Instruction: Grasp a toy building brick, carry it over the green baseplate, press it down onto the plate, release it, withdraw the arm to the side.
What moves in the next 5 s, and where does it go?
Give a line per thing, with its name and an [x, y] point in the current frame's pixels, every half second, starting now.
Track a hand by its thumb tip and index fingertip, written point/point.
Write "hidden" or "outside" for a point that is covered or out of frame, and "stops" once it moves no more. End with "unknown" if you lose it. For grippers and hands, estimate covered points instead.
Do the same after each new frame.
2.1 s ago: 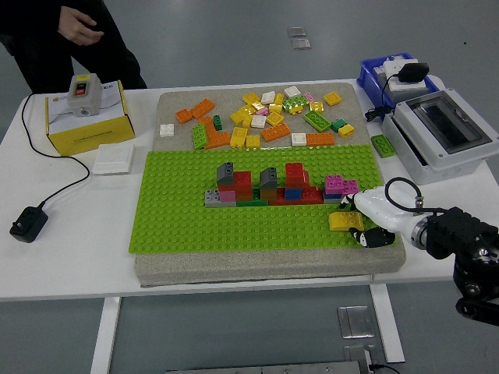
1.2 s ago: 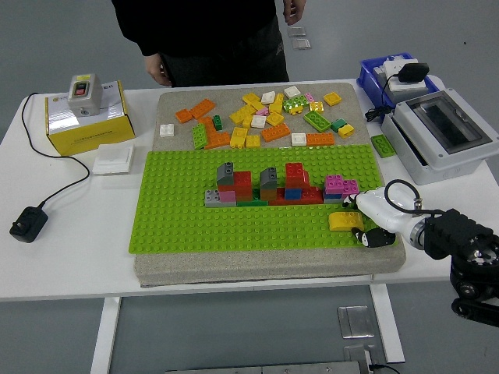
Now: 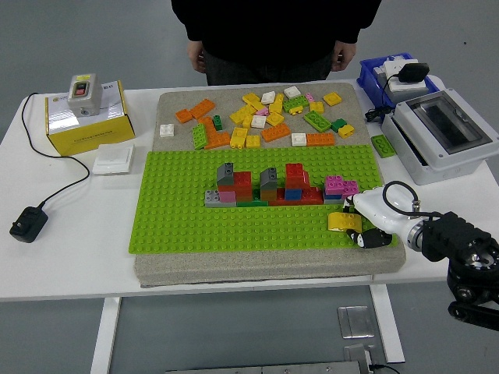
yellow curved toy brick: [345, 222] [345, 220] [339, 217] [328, 216] [308, 214] [291, 209] [291, 212] [292, 216] [293, 216] [297, 216] [299, 217]
white and black robot hand: [348, 231]/[346, 210] [347, 229]/[347, 210] [341, 226]/[341, 206] [331, 226]/[331, 205] [311, 224]/[310, 203] [295, 218]/[291, 196] [294, 220]/[291, 198] [296, 224]/[292, 202] [297, 225]/[293, 203] [300, 225]/[297, 203] [302, 226]/[299, 204]
human hand on the left: [203, 62]/[204, 72] [201, 65]/[203, 74] [194, 90]/[189, 105] [182, 131]/[165, 156] [193, 156]/[174, 182] stops
human hand on the right: [334, 64]/[333, 70] [334, 64]/[335, 68] [334, 89]/[341, 102] [332, 138]/[349, 163] [333, 137]/[348, 165] [327, 133]/[349, 165] stops

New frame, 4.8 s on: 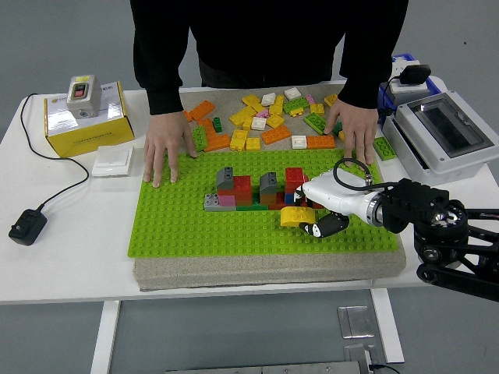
yellow curved toy brick: [298, 217] [301, 218] [300, 219] [303, 219] [306, 220] [314, 224] stops
white and black robot hand: [301, 225]/[297, 203] [304, 227]/[301, 205] [304, 227]/[299, 206] [307, 227]/[301, 206] [310, 227]/[303, 205] [313, 225]/[299, 199] [314, 221]/[301, 198] [323, 228]/[309, 204] [321, 239]/[305, 217] [313, 231]/[296, 221] [319, 229]/[301, 228]

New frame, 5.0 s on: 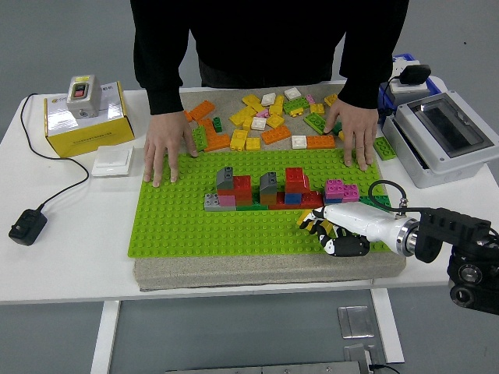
white and black robot hand: [319, 229]/[301, 228] [323, 229]/[305, 230] [326, 232]/[308, 232] [330, 233]/[313, 233] [334, 234]/[316, 234] [336, 234]/[318, 233] [335, 230]/[318, 228] [334, 228]/[317, 226] [331, 225]/[314, 223] [327, 225]/[310, 223] [324, 228]/[307, 226]

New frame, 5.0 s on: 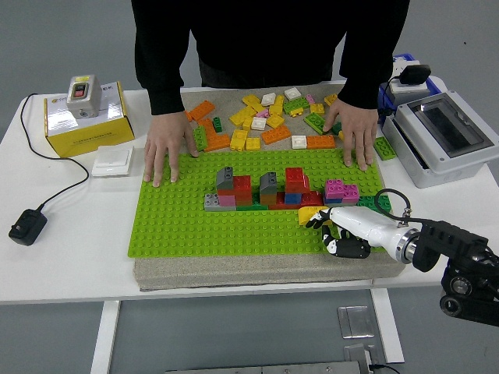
white and black robot hand: [324, 228]/[307, 226] [320, 224]/[303, 222] [322, 223]/[305, 221] [325, 221]/[309, 219] [330, 218]/[315, 218] [333, 214]/[317, 215] [330, 210]/[314, 210] [326, 209]/[311, 211] stops

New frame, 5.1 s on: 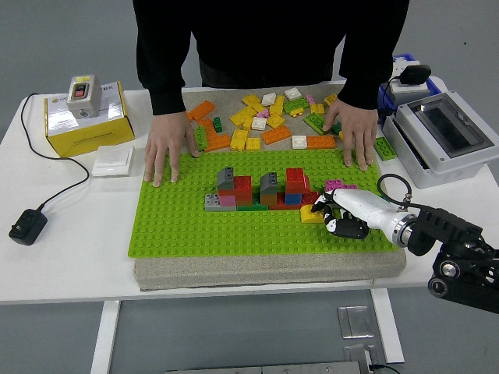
white and black robot hand: [327, 208]/[313, 210] [326, 206]/[311, 209] [324, 206]/[309, 209] [327, 195]/[313, 195] [351, 160]/[334, 156] [412, 105]/[396, 96] [474, 67]/[454, 58] [476, 64]/[452, 57] [482, 62]/[449, 60] [448, 73]/[423, 72] [439, 76]/[412, 78]
human hand on the left: [197, 157]/[175, 182] [196, 155]/[175, 180] [192, 147]/[172, 173] [81, 37]/[83, 51] outside outside outside outside outside outside outside
human hand on the right: [325, 130]/[349, 165] [325, 129]/[348, 164] [324, 129]/[346, 163] [264, 70]/[285, 77] [156, 50]/[161, 46] outside outside outside outside outside outside

